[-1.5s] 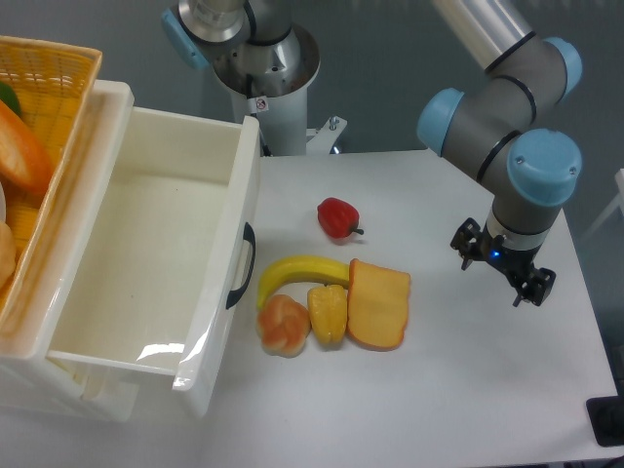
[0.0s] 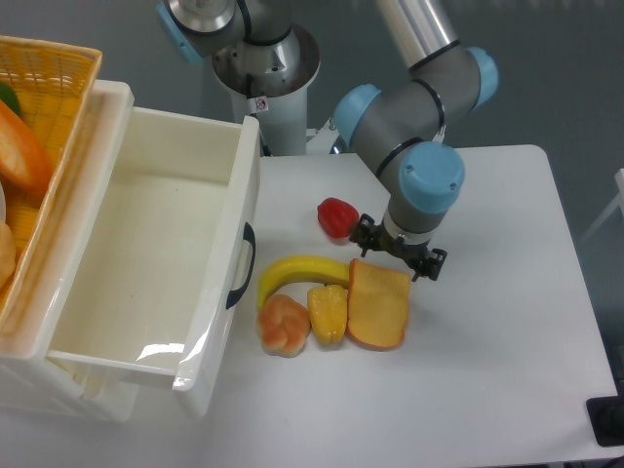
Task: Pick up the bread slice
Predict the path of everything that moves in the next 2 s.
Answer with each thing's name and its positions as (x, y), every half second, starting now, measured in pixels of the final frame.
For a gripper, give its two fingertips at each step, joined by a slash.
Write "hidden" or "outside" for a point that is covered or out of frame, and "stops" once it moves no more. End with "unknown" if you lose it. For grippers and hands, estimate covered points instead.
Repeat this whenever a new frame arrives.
bread slice: (378, 304) (378, 304) (379, 306) (382, 317) (397, 327)
gripper: (413, 276)/(366, 253) (386, 281)/(340, 261) (379, 280)/(346, 265) (368, 276)/(358, 272) (383, 281)/(383, 281)

